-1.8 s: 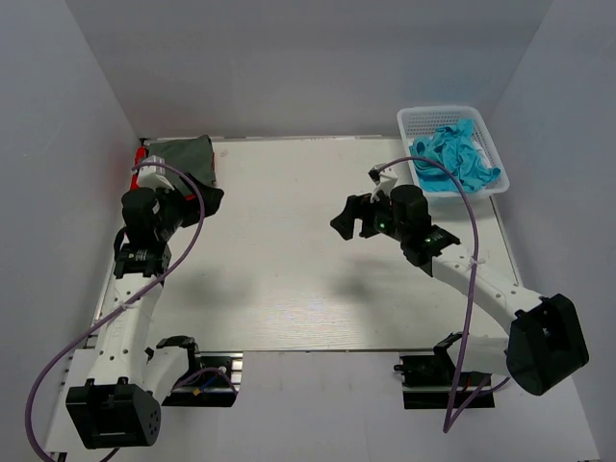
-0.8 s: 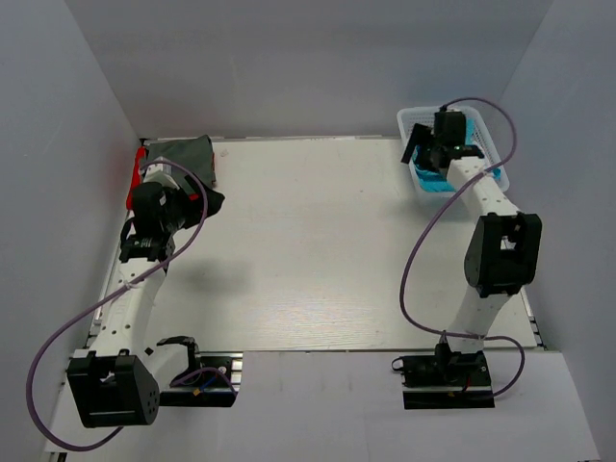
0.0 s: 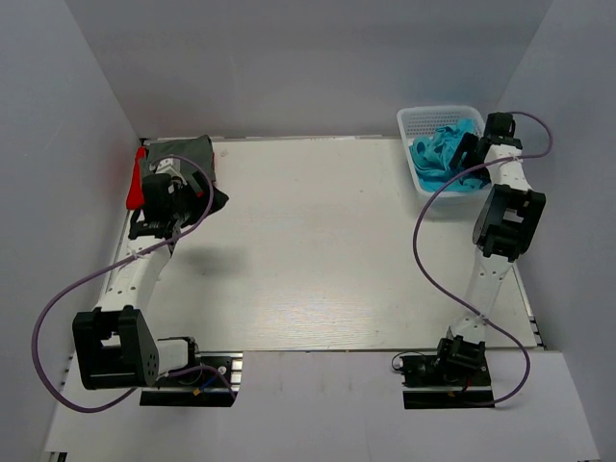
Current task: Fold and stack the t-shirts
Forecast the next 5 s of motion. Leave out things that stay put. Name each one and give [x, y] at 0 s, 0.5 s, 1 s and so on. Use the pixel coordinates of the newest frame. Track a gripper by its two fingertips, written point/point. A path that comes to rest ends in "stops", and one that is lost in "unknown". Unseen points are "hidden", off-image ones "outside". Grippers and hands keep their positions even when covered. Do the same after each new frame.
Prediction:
white t-shirt: hidden hidden [484, 160] [482, 171] [478, 177] [476, 177] [476, 177] [479, 176] [483, 106] [338, 149] [285, 215]
turquoise t-shirt: [449, 159] [448, 158] [462, 126] [461, 124] [445, 145] [434, 158] stops
robot's left gripper: [203, 209]/[227, 197] [205, 203]/[222, 194] [201, 195]/[219, 187] [202, 196]/[219, 188] [201, 202]/[224, 190] [202, 205]/[225, 193] [202, 206]/[226, 195] [202, 207]/[226, 195] [198, 201]/[223, 190] [194, 200]/[219, 188] [196, 229]/[219, 209]
robot's right gripper: [454, 169]/[477, 179] [458, 170]/[459, 170] [490, 80]/[492, 81] [494, 72]/[497, 73] [436, 119]/[463, 128] [448, 128]/[476, 137] [466, 164]/[494, 172] [475, 168]/[475, 168] [501, 50]/[501, 50] [334, 86]/[334, 86] [355, 189]/[382, 190]

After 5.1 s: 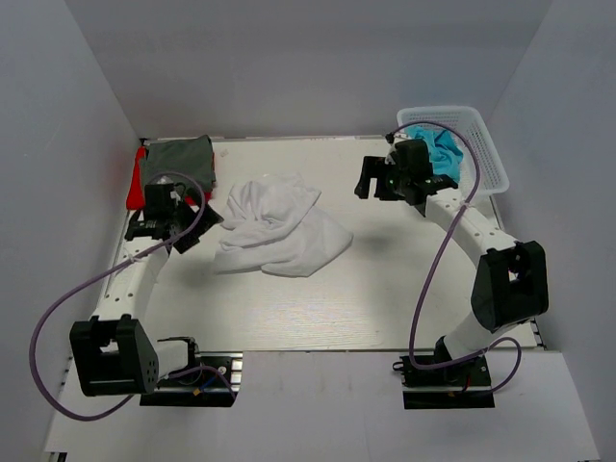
white t-shirt: [279, 227] [279, 227] [279, 227] [279, 224] [286, 195] [292, 168] [293, 161] [297, 169] [304, 183] [330, 215] [334, 219]
robot's left gripper: [200, 238]/[221, 218] [212, 291]/[227, 276] [219, 279]/[233, 266] [227, 259]/[227, 259] [205, 164]/[205, 164] [162, 98]/[162, 98] [199, 92]/[199, 92] [202, 84]/[202, 84] [219, 247]/[230, 237] [212, 250]/[235, 230] [232, 191]/[254, 176]
robot's right gripper: [356, 191]/[382, 192] [344, 229]/[369, 228] [338, 241]/[343, 241] [339, 242]/[339, 242] [343, 171]/[343, 171] [404, 75]/[404, 75] [380, 70]/[380, 70] [392, 59]/[392, 59] [384, 216]/[395, 216] [384, 218]/[414, 221] [375, 228]/[404, 232]

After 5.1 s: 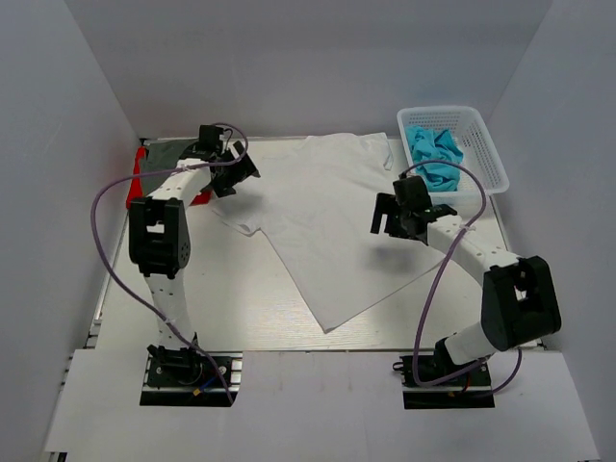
white t-shirt: [334, 219] [325, 236] [295, 258] [286, 265] [288, 261] [295, 249] [300, 241] stops
robot's left gripper: [236, 191]/[258, 176] [225, 251]/[248, 235] [217, 279]/[241, 259] [220, 217]/[246, 201] [234, 201]/[259, 189] [240, 189]/[264, 178] [234, 172]/[260, 162] [225, 282]/[251, 265] [224, 350]/[247, 332] [232, 335]/[232, 335] [233, 328]/[233, 328]
robot's right gripper: [374, 229]/[403, 233] [366, 238]/[393, 244] [350, 225]/[376, 228] [356, 209]/[383, 212] [356, 216]/[382, 220] [358, 193]/[383, 197] [356, 181]/[383, 184] [358, 211]/[384, 215] [353, 210]/[378, 215] [359, 211]/[384, 216] [384, 264]/[412, 274]

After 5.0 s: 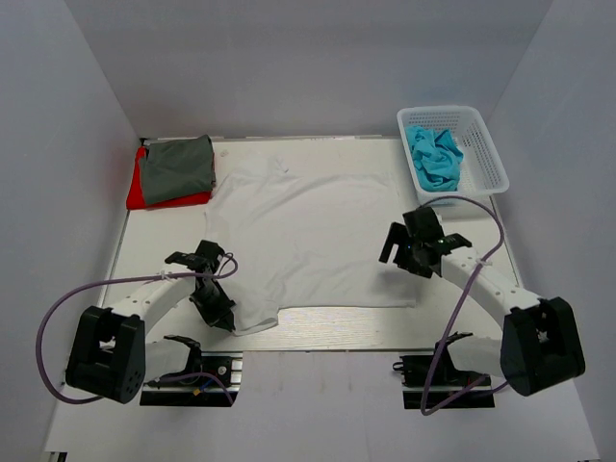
white t-shirt: [300, 241] [300, 240] [300, 238] [300, 232] [301, 220] [302, 216] [302, 216] [302, 215] [299, 209] [304, 228] [305, 252]
robot's left gripper: [233, 329]/[233, 329] [233, 326]/[233, 326] [241, 307]/[241, 307] [253, 258]/[253, 258] [245, 223]/[245, 223] [236, 206]/[248, 197] [228, 209]/[253, 194] [223, 261]/[248, 246] [224, 252]/[249, 236] [219, 272]/[245, 256] [215, 291]/[241, 273]
robot's right gripper: [382, 260]/[410, 270] [400, 296]/[417, 303] [407, 300]/[407, 300] [399, 266]/[399, 266] [401, 233]/[401, 233] [400, 227]/[400, 227] [376, 212]/[402, 224] [365, 232]/[390, 240] [357, 207]/[381, 216] [367, 230]/[392, 239] [367, 258]/[394, 266]

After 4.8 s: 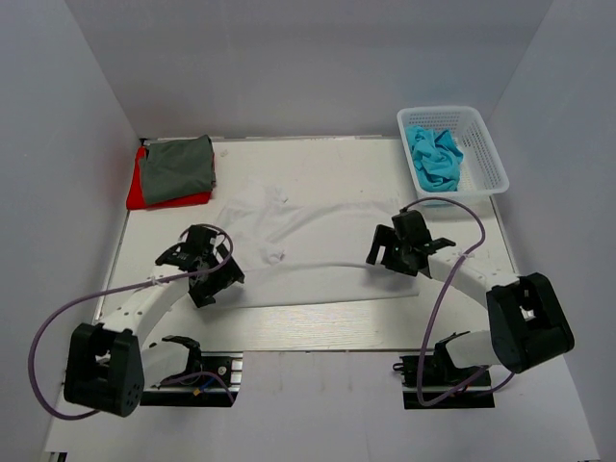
white t-shirt: [305, 252] [305, 252] [305, 252] [305, 252] [305, 252] [305, 250] [305, 249] [305, 249] [305, 250] [306, 254] [308, 264]
robot's left gripper: [215, 299]/[241, 281] [212, 268]/[238, 249] [216, 193]/[244, 180] [235, 184]/[260, 178] [242, 183]/[255, 180] [251, 180]/[251, 180] [251, 182]/[251, 182] [250, 182]/[250, 182] [247, 186]/[247, 186] [237, 198]/[237, 198] [231, 242]/[231, 242]
robot's right gripper: [368, 260]/[395, 268] [360, 235]/[385, 245] [359, 209]/[386, 217] [370, 206]/[398, 213] [374, 220]/[402, 225] [368, 200]/[395, 207] [372, 197]/[396, 207] [374, 194]/[395, 204] [383, 200]/[383, 200] [383, 207]/[383, 207] [392, 221]/[392, 221]

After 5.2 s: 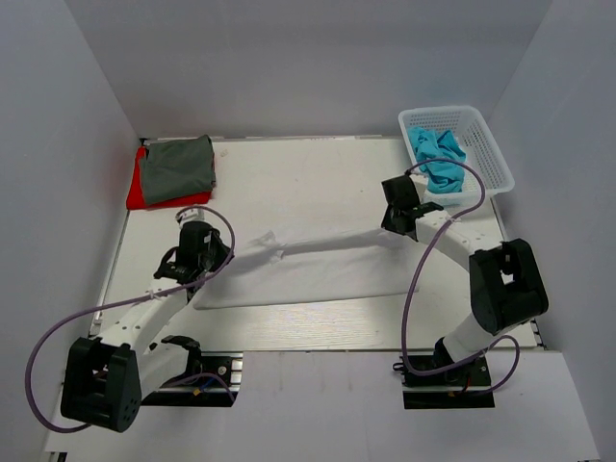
white t-shirt: [308, 269] [308, 269] [308, 269] [308, 269] [308, 269] [308, 269] [311, 262] [321, 245] [315, 246] stops
robot's left gripper: [231, 251]/[231, 251] [222, 293]/[247, 276] [244, 239]/[268, 225] [276, 259]/[302, 251] [277, 283]/[305, 280] [245, 268]/[275, 257] [239, 260]/[265, 247] [282, 186]/[307, 176] [299, 169]/[322, 165] [296, 139]/[320, 138] [262, 183]/[289, 180]
robot's right gripper: [393, 224]/[393, 224] [388, 241]/[416, 250] [360, 223]/[387, 229] [361, 242]/[387, 249] [363, 233]/[390, 240] [364, 228]/[391, 234] [367, 240]/[394, 246] [344, 284]/[370, 286] [320, 328]/[341, 315] [325, 323]/[344, 307] [313, 331]/[329, 314]

